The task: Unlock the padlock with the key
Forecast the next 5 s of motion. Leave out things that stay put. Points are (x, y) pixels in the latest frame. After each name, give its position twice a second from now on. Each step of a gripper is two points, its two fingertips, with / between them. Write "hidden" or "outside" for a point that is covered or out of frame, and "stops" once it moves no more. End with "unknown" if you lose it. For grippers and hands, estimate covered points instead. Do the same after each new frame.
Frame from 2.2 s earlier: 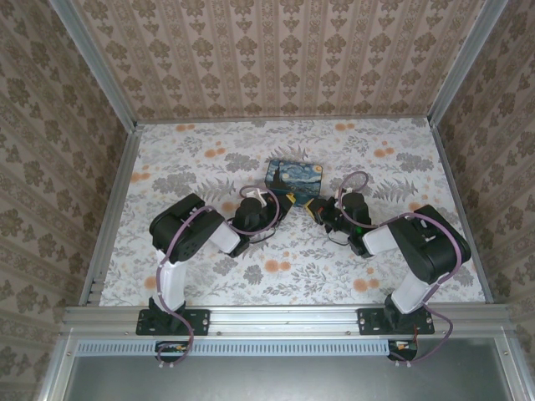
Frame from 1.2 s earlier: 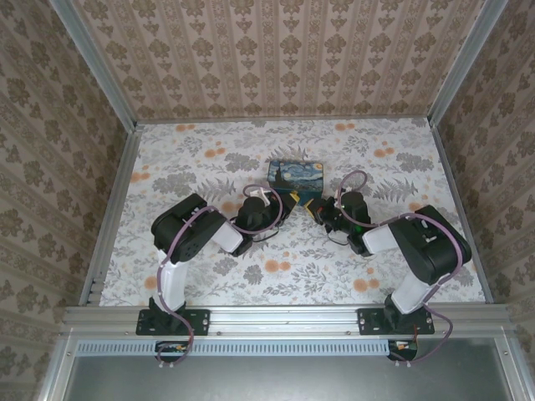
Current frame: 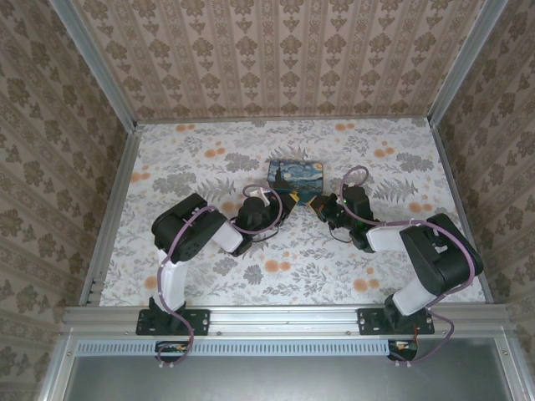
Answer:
robot's left gripper: (296, 200)/(297, 199) (296, 199)/(297, 198) (298, 196)/(298, 195) (302, 192)/(302, 191) (298, 190)/(298, 189) (296, 196)/(296, 195) (294, 197)/(294, 196) (293, 202)/(293, 201) stops
robot's right gripper: (310, 202)/(310, 203) (310, 200)/(310, 201) (311, 197)/(311, 197) (311, 193)/(311, 194) (306, 190)/(307, 191) (305, 196)/(310, 204) (307, 211)/(319, 212) (301, 215)/(311, 211) (299, 213)/(308, 208) (301, 207)/(301, 207) (301, 208)/(308, 206)

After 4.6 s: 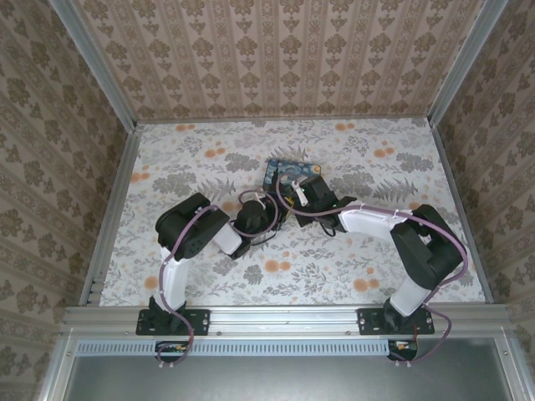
robot's left gripper: (292, 204)/(292, 203) (293, 204)/(294, 203) (294, 203)/(294, 202) (293, 202)/(293, 201) (291, 203)/(292, 202) (290, 210)/(291, 208) (284, 215)/(289, 207) (269, 195)/(283, 188) (246, 184)/(266, 179) stops
robot's right gripper: (300, 208)/(301, 207) (300, 210)/(308, 207) (298, 216)/(307, 211) (299, 209)/(304, 206) (297, 210)/(303, 207) (300, 212)/(313, 213) (297, 205)/(309, 210) (303, 199)/(313, 204) (299, 208)/(308, 211) (290, 208)/(298, 209) (292, 210)/(293, 210)

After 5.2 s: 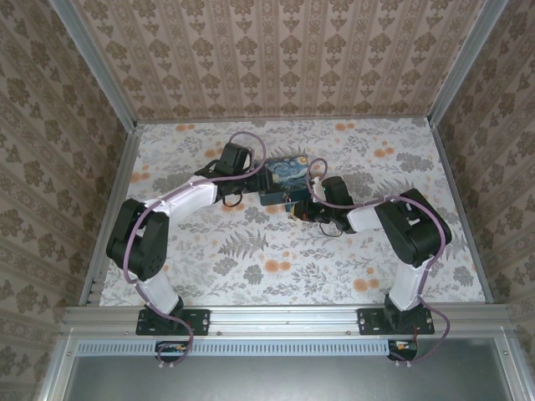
small teal padlock: (289, 206) (293, 206) (295, 202) (297, 196) (298, 185) (296, 186) (296, 187) (295, 187) (294, 186) (293, 185) (299, 195)
small silver key: (292, 216) (292, 216) (294, 214) (295, 206) (298, 191) (297, 194) (297, 195) (297, 194) (297, 193) (297, 192) (299, 201)
robot's left gripper: (248, 184)/(268, 181) (250, 187)/(271, 188) (253, 190)/(274, 192) (256, 190)/(277, 191) stops
robot's right gripper: (293, 210)/(293, 210) (295, 211)/(295, 211) (298, 208)/(299, 208) (300, 202)/(300, 203) (303, 188)/(304, 188) (307, 189)/(307, 189) (301, 190)/(306, 194) (297, 191)/(303, 193) (294, 189)/(300, 191) (296, 190)/(297, 190) (301, 198)/(301, 198)

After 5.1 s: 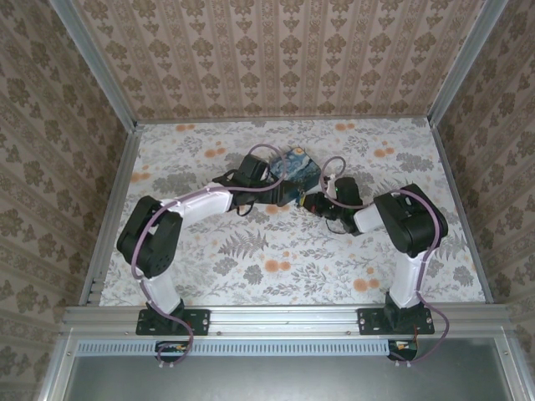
Starry Night tin box: (292, 176) (293, 179) (288, 175) (288, 172) (288, 169) stops
small teal padlock: (300, 197) (299, 198) (300, 191) (306, 192) (312, 192) (318, 193) (331, 217) (337, 228) stops
small silver key: (300, 204) (301, 206) (299, 199) (305, 199) (310, 199) (315, 199) (323, 224) (327, 234) stops
robot's left gripper: (257, 192)/(277, 193) (259, 194)/(279, 196) (262, 193)/(282, 195) (266, 191)/(285, 193) (259, 208)/(278, 210) (253, 207)/(273, 210) (247, 202)/(268, 204) (217, 192)/(246, 190) (162, 196)/(194, 189) (144, 188)/(176, 181) (155, 196)/(185, 193)
robot's right gripper: (302, 201)/(302, 201) (304, 202)/(304, 203) (305, 192)/(305, 193) (306, 185)/(307, 186) (314, 180)/(315, 181) (320, 193)/(320, 194) (330, 222)/(331, 223) (340, 200)/(359, 217) (348, 169)/(371, 182) (365, 183)/(395, 188) (363, 192)/(391, 194)

